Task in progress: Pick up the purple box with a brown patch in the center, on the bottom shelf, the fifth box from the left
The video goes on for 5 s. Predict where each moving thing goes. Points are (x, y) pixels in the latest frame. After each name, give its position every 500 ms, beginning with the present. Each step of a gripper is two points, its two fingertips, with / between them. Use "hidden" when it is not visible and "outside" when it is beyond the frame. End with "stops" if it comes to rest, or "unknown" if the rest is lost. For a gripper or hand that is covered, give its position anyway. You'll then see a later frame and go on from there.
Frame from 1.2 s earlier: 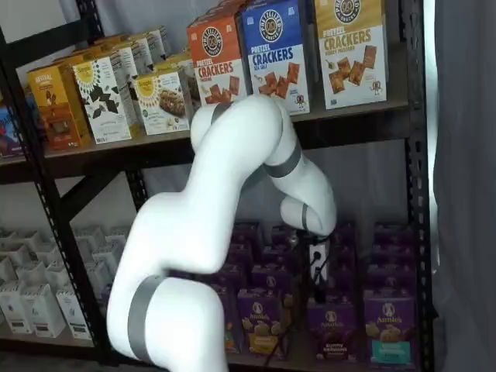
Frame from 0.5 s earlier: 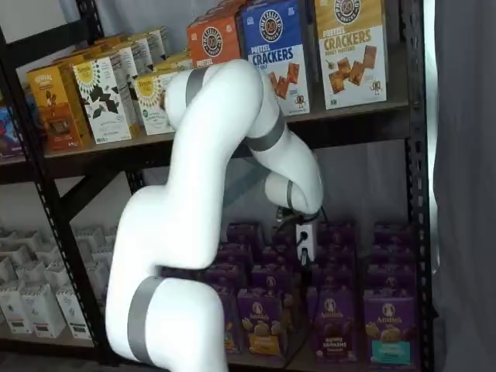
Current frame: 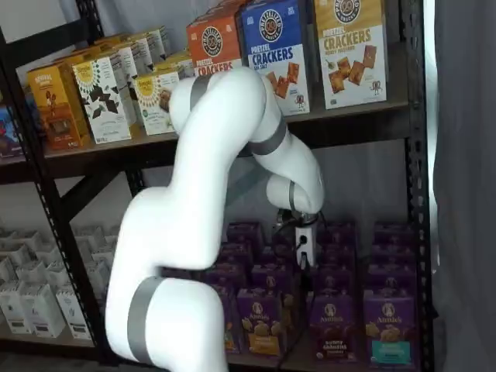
purple Annie's box with brown patch: (332, 326) (332, 325) (332, 325) (332, 325) (332, 325) (332, 325) (332, 326) (332, 326) (324, 325) (315, 323) (302, 328)
gripper: (306, 286)/(310, 262) (314, 291)/(317, 269) (320, 297)/(323, 275) (324, 305)/(326, 282) (327, 313)/(330, 290) (328, 314)/(330, 297) (329, 308)/(330, 297) (329, 307)/(330, 300) (325, 307)/(326, 299) (315, 304)/(316, 296) (298, 309)/(300, 300)

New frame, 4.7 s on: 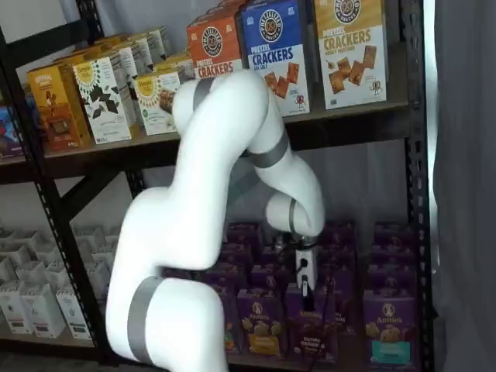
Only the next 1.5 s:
purple Annie's box with brown patch: (312, 322) (295, 331) (279, 338) (269, 339)
gripper: (309, 305)/(310, 296) (291, 313)/(293, 304) (276, 323)/(279, 313) (262, 321)/(265, 311)

